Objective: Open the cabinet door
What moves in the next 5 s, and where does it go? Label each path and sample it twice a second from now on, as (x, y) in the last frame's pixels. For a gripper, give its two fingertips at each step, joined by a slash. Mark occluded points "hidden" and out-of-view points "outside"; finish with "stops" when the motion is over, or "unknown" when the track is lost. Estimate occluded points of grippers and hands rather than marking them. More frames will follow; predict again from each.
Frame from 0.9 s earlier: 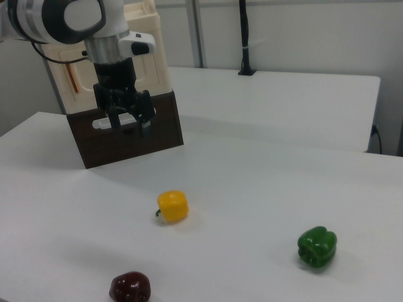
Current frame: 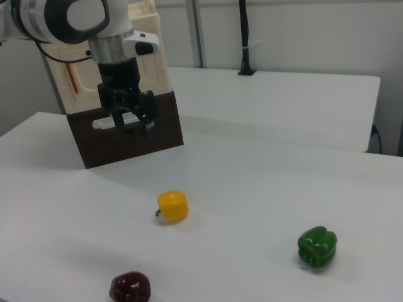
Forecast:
black robot gripper: (120, 130)/(149, 137) (120, 129)/(149, 136) (120, 129)/(149, 136) (119, 124)/(149, 132) (116, 116)/(150, 125) (104, 101)/(139, 107) (89, 82)/(125, 86) (71, 76)/(106, 78) (62, 77)/(91, 77) (56, 79)/(79, 78) (59, 80)/(76, 78)

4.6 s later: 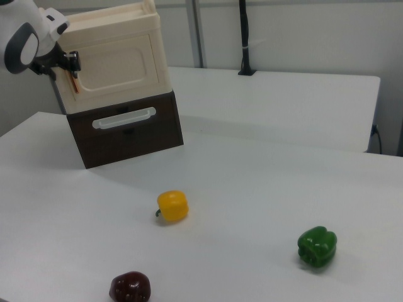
cream cabinet door: (111, 67) (111, 67) (111, 67) (111, 67) (112, 67) (124, 71) (136, 74) (148, 75) (160, 73) (171, 72) (174, 72)
black robot gripper: (55, 80)/(76, 78) (61, 80)/(76, 79) (66, 80)/(75, 79) (69, 80)/(75, 80) (69, 81)/(77, 80) (86, 93)/(103, 94) (103, 104)/(129, 108) (112, 111)/(142, 116) (118, 116)/(147, 122) (123, 121)/(153, 128) (124, 122)/(153, 130)

